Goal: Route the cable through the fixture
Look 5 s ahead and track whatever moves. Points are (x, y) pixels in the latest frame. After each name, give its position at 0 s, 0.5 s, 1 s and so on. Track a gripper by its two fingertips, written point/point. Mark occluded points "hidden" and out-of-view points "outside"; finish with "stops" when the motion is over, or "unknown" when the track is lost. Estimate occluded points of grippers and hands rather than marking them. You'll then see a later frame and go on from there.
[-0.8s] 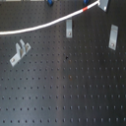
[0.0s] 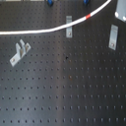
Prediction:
white cable with red band: (59, 28) (61, 29) (64, 29) (67, 29) (70, 28) (70, 28) (69, 27) (68, 27) (69, 28) (68, 19) (68, 17)
robot gripper: (120, 20)/(121, 18) (111, 24)/(112, 22) (102, 27)/(103, 25) (94, 28)/(95, 26) (86, 29)/(88, 27) (85, 28)/(87, 25) (83, 27)/(85, 24) (80, 22)/(82, 21) (75, 14)/(78, 13) (81, 13)/(83, 12) (80, 12)/(82, 11)

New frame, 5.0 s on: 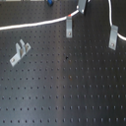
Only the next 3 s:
white cable with red band: (68, 17) (66, 15) (62, 13) (61, 16) (65, 19) (68, 22) (68, 23)
robot gripper: (80, 12)/(82, 11) (79, 7)/(81, 6) outside outside outside (72, 17)/(75, 17) (72, 19)/(75, 19)

